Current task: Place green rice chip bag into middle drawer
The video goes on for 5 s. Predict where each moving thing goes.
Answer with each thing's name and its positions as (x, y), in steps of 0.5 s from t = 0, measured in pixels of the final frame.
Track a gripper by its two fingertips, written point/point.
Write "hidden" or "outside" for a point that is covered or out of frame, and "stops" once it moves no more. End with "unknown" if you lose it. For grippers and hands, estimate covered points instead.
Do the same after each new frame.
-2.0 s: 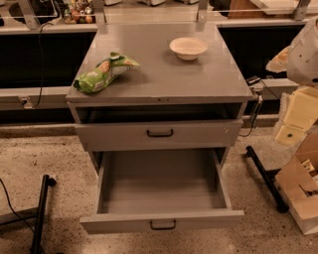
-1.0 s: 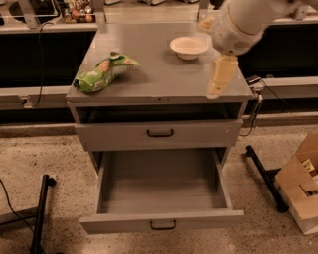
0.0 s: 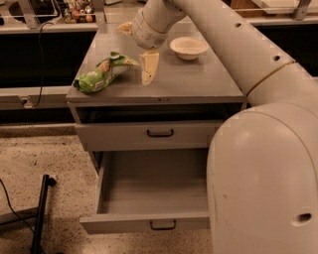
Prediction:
green rice chip bag: (104, 73) (104, 73) (104, 73) (104, 73) (104, 73) (105, 74) (113, 71) (133, 74) (158, 110) (159, 120) (156, 123)
robot gripper: (117, 29)/(145, 83) (109, 34)/(140, 86) (101, 40)/(135, 88) (95, 46)/(129, 89) (93, 54)/(124, 89) (99, 60)/(116, 78) (106, 59)/(117, 70) (129, 58)/(138, 74) (154, 93)/(161, 109) (154, 102)/(160, 119) (152, 107)/(158, 123)

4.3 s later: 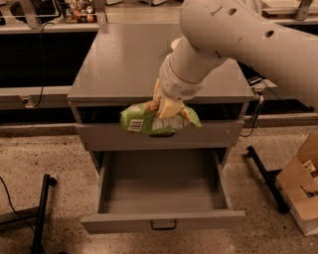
green rice chip bag: (160, 119) (157, 122) (152, 128) (147, 135) (142, 141) (151, 160) (160, 179) (164, 194) (155, 194) (148, 193) (149, 192)
robot gripper: (155, 101)/(161, 118) (152, 105)/(158, 121) (148, 113)/(153, 128) (142, 122)/(146, 136) (136, 130)/(140, 144) (146, 149)/(149, 161) (156, 167)/(158, 179) (161, 182)/(163, 193) (153, 183)/(155, 194) (147, 182)/(149, 192) (148, 182)/(150, 192)

